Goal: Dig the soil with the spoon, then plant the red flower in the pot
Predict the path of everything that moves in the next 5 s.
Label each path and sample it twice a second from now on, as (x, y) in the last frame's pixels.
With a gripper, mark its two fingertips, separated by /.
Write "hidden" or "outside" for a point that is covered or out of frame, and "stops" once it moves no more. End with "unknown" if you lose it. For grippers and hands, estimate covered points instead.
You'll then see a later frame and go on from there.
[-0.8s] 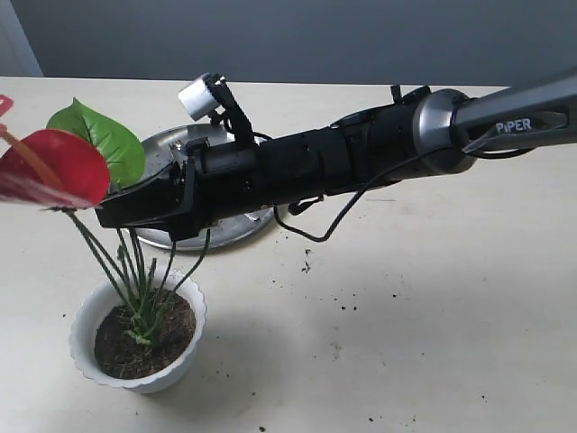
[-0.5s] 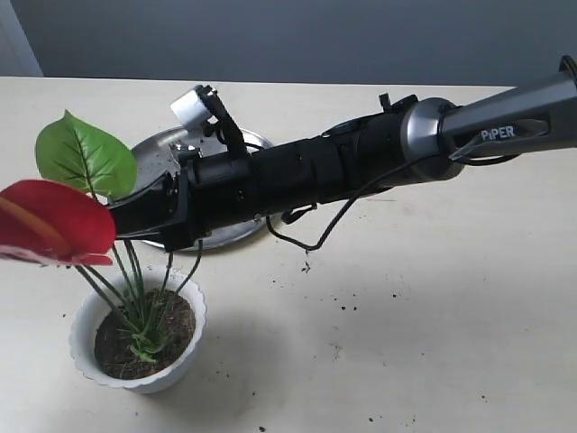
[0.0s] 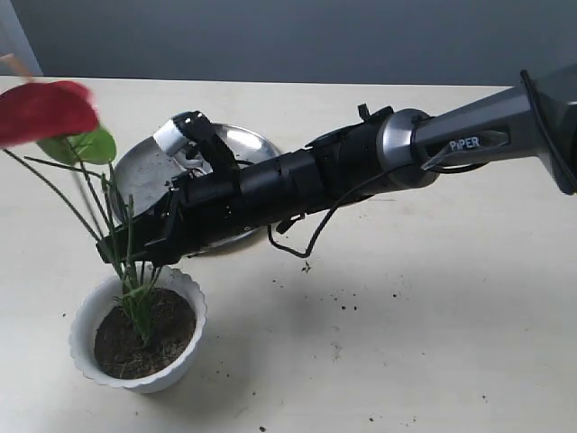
red flower with green stems: (84, 196) (82, 210) (81, 209) (81, 207) (82, 205) stops
robot's right gripper: (94, 250)/(108, 238) (86, 254)/(107, 235) (79, 227)/(102, 206) (84, 186)/(110, 161) (287, 102)/(287, 102) (381, 50)/(381, 50) (560, 123)/(560, 123) outside outside outside outside

